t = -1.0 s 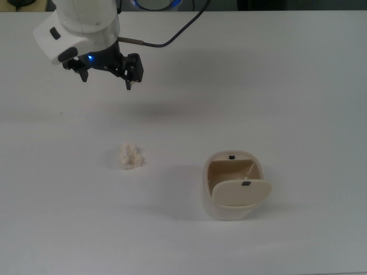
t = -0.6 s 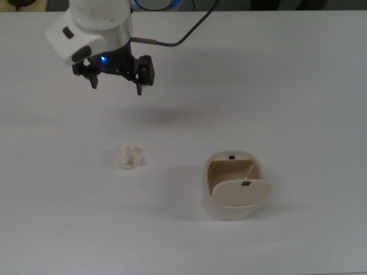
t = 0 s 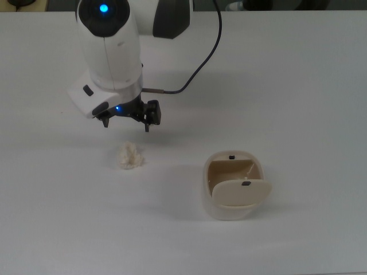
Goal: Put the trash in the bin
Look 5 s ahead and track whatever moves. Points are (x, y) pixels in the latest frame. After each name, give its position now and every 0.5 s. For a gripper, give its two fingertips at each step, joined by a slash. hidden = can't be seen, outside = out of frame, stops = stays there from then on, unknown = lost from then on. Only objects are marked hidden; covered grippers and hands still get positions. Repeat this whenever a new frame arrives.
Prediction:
crumpled white tissue: (131, 156) (131, 156) (129, 156) (129, 157) (139, 150) (189, 148) (231, 155) hidden hidden hidden hidden
gripper: (109, 124)/(147, 128) (108, 140)/(144, 144) (106, 152)/(139, 158) (121, 157)/(138, 161) (127, 151)/(135, 153) (190, 149)/(199, 151) (224, 159)/(237, 164) (211, 157)/(244, 169) (178, 127)/(216, 139) (137, 91)/(176, 98) (109, 87)/(149, 95)

